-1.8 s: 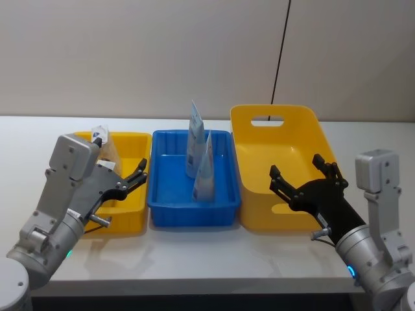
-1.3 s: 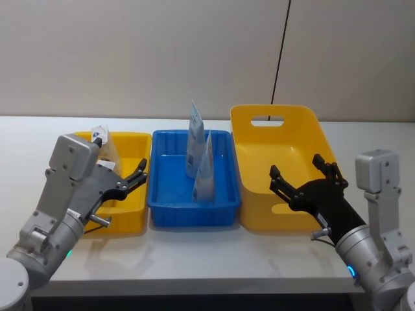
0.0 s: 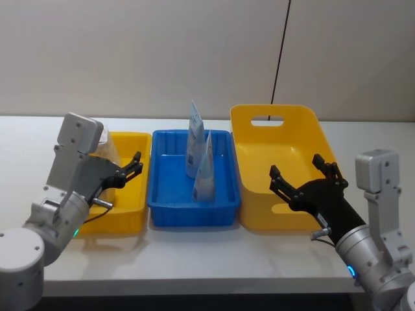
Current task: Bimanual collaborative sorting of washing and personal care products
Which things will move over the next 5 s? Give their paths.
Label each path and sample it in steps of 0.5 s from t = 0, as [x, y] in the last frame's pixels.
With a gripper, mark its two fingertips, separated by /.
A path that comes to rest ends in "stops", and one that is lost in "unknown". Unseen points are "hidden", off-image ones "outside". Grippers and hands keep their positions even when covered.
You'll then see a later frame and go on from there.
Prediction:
white tissue pack: [104, 184] [104, 184] [104, 184] [104, 184] [104, 184] [104, 184] [103, 184] [97, 184] [94, 181] [94, 160] [101, 134]
left gripper: [93, 137]/[138, 153] [88, 149]/[131, 162] [84, 162]/[125, 172] [80, 169]/[121, 179] [78, 173]/[119, 182] [79, 174]/[117, 182] [80, 174]/[112, 180] [82, 174]/[103, 179] [82, 172]/[99, 177] [82, 148]/[100, 155] [86, 118]/[106, 129]

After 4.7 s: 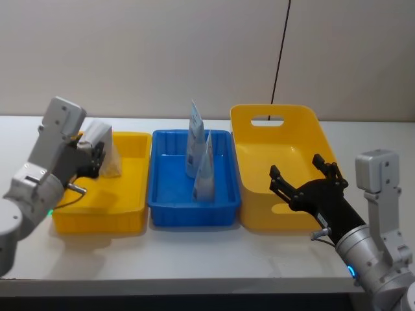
white tissue pack: [95, 148] [105, 124] [127, 123] [151, 134] [172, 149] [177, 157] [167, 162] [158, 167] [153, 172] [155, 176] [158, 181]
left gripper: [82, 135]/[101, 143] [89, 108]/[109, 120] [111, 104]/[128, 120] [135, 113]/[150, 133] [155, 127]/[169, 149] [159, 134]/[173, 157] [150, 140]/[164, 162] [141, 145]/[154, 167] [137, 150]/[149, 172] [139, 153]/[151, 177] [143, 158]/[153, 182]

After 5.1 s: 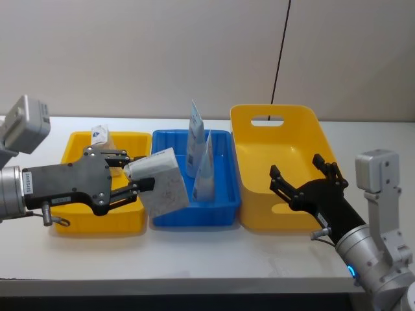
right gripper: [273, 168]/[316, 156] [273, 168]/[316, 156] [273, 168]/[316, 156] [269, 167]/[310, 153] [258, 166]/[294, 147] [246, 168]/[276, 144] [234, 176]/[255, 147] [232, 178]/[246, 145] [234, 182]/[243, 148] [231, 191]/[236, 154] [221, 199]/[222, 161]

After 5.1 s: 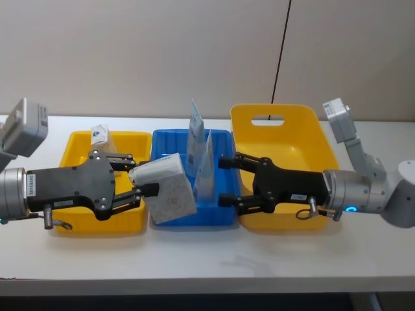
white tissue pack: [164, 188] [164, 188] [164, 188] [164, 188] [164, 188] [163, 187] [163, 187] [178, 181] [211, 168] [239, 153] [259, 139]
left gripper: [149, 163]/[158, 189] [149, 163]/[158, 189] [149, 163]/[158, 189] [149, 163]/[159, 190] [150, 162]/[159, 191] [150, 161]/[160, 192] [150, 153]/[160, 203] stops
right gripper: [219, 200]/[219, 162] [208, 207]/[204, 168] [195, 211]/[190, 171] [185, 211]/[181, 175] [177, 207]/[176, 177] [169, 203]/[170, 179] [168, 203]/[169, 179] [183, 197]/[185, 174] [213, 185]/[217, 162] [240, 168]/[250, 150] [257, 153]/[270, 139]

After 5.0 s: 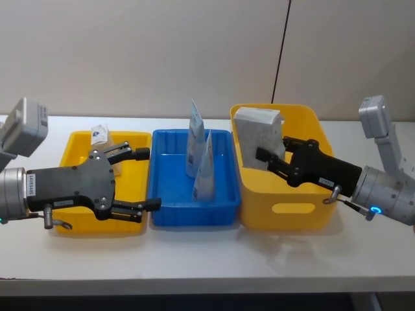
white tissue pack: [259, 139] [273, 129] [279, 126] [279, 128] [283, 129] [283, 129] [277, 137] [263, 169] [261, 174] stops
right gripper: [257, 153]/[270, 139] [269, 143]/[285, 132] [274, 139]/[290, 130] [274, 140]/[290, 131] [278, 139]/[294, 132] [278, 137]/[295, 129] [274, 134]/[296, 126] [269, 135]/[299, 121] [264, 138]/[296, 122] [250, 149]/[282, 133] [234, 165]/[267, 147]

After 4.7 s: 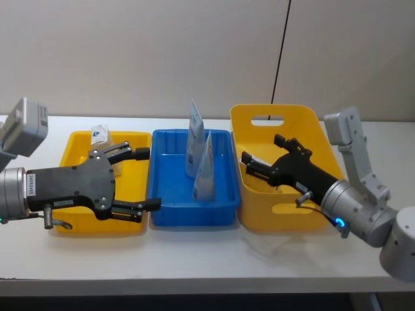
light blue refill pouch: [204, 171] [204, 171] [204, 171] [204, 171] [204, 171] [204, 171] [204, 171] [202, 170] [201, 169] [207, 165] [209, 154]
right gripper: [243, 155]/[276, 139] [228, 172]/[261, 152] [215, 171]/[249, 153] [203, 171]/[237, 154] [195, 169]/[228, 153] [189, 166]/[221, 151] [185, 163]/[213, 149] [192, 157]/[208, 151] [201, 154]/[206, 152] [207, 149]/[212, 147] [211, 135]/[216, 133]

